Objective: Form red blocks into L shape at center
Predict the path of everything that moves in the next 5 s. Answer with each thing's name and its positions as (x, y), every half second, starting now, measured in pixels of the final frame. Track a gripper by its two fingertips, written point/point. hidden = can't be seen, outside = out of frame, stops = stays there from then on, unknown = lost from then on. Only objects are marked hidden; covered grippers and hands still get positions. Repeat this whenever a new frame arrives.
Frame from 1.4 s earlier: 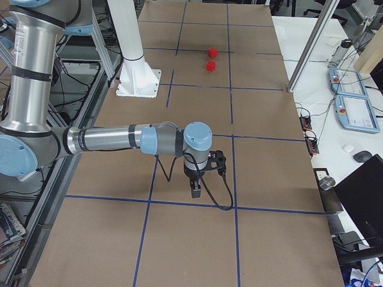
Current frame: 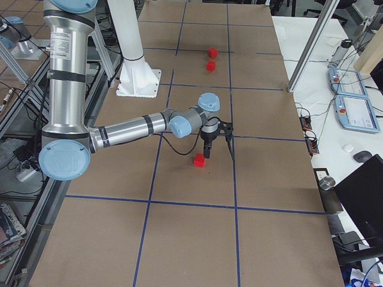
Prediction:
red cube: (199, 160) (199, 160) (199, 160) (201, 156) (205, 139) (210, 122) (210, 108) (206, 96) (201, 84) stops
robot's right gripper: (209, 143)/(207, 158) (207, 148)/(205, 162) (204, 152)/(202, 166) (200, 153)/(198, 166) (200, 153)/(199, 162) (206, 129)/(206, 137) (210, 96)/(211, 103) (205, 83)/(205, 88) (200, 80)/(200, 86) (200, 80)/(199, 86) (206, 75)/(205, 84)

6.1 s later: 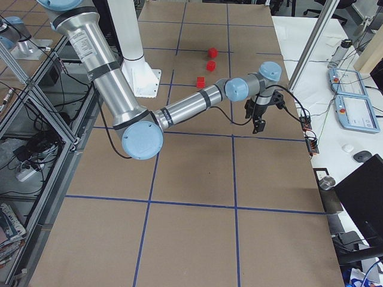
red cube: (211, 66) (211, 66) (211, 66) (211, 66) (211, 66) (211, 66) (212, 68) (214, 77) (213, 81) (211, 82) (209, 83)
robot's left gripper: outside/(221, 3) (224, 14)/(220, 18) (219, 40)/(215, 45) (216, 57)/(212, 64) (214, 61)/(210, 68) (213, 64)/(210, 70) (214, 66)/(213, 70) (218, 75)/(218, 80) (213, 80)/(212, 85) stops
robot's right gripper: (246, 119)/(253, 133) (218, 162)/(226, 180) (197, 181)/(204, 201) (196, 182)/(203, 203) (196, 182)/(203, 203) (195, 183)/(202, 203) stops

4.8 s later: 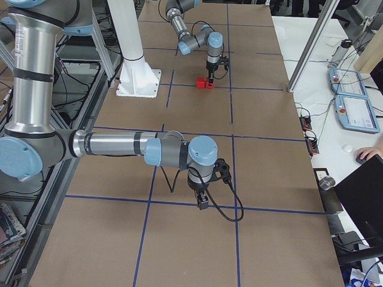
robot's left gripper: (210, 81)/(210, 86) (210, 81)/(210, 86) (210, 81)/(210, 86) (209, 80)/(209, 86) (208, 81)/(208, 86) (208, 81)/(208, 86) (208, 81)/(208, 86) (207, 82)/(208, 88) (209, 79)/(209, 87) (216, 67)/(216, 74) (222, 48)/(219, 55)

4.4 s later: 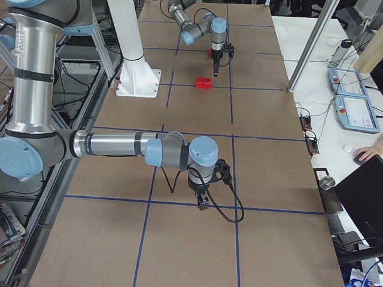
red cube: (212, 53) (212, 53) (212, 53) (212, 53) (212, 53) (212, 53) (212, 53) (212, 53) (212, 53) (210, 57) (209, 62)
robot's left gripper: (216, 69)/(215, 77) (221, 50)/(218, 57) (225, 45)/(217, 50) (223, 44)/(214, 49) (221, 47)/(212, 51) (217, 49)/(209, 54) (216, 51)/(208, 55) (215, 53)/(209, 55) (214, 51)/(212, 55) (210, 55)/(213, 58) (206, 62)/(211, 64)

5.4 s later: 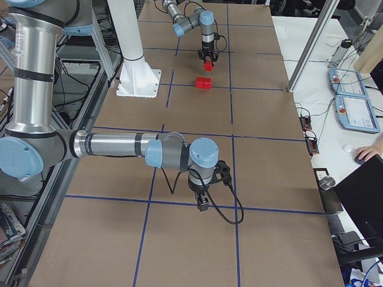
red cube: (208, 66) (208, 69) (208, 73) (208, 75) stops
robot's left gripper: (206, 65)/(213, 67) (206, 71)/(213, 72) (206, 74)/(213, 75) (205, 75)/(212, 77) (205, 76)/(212, 76) (205, 76)/(212, 76) (205, 76)/(213, 76) (205, 77)/(213, 77) stops

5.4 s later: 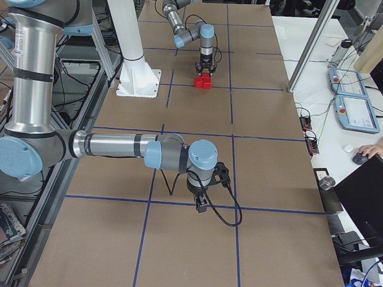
robot's left gripper: (202, 78)/(210, 78) (206, 76)/(213, 76) (205, 76)/(213, 76) (203, 78)/(211, 78) (199, 76)/(212, 78) (201, 71)/(214, 73) (208, 55)/(219, 59) (215, 42)/(225, 47) (224, 30)/(230, 35) (228, 13)/(229, 19) (226, 2)/(224, 7)

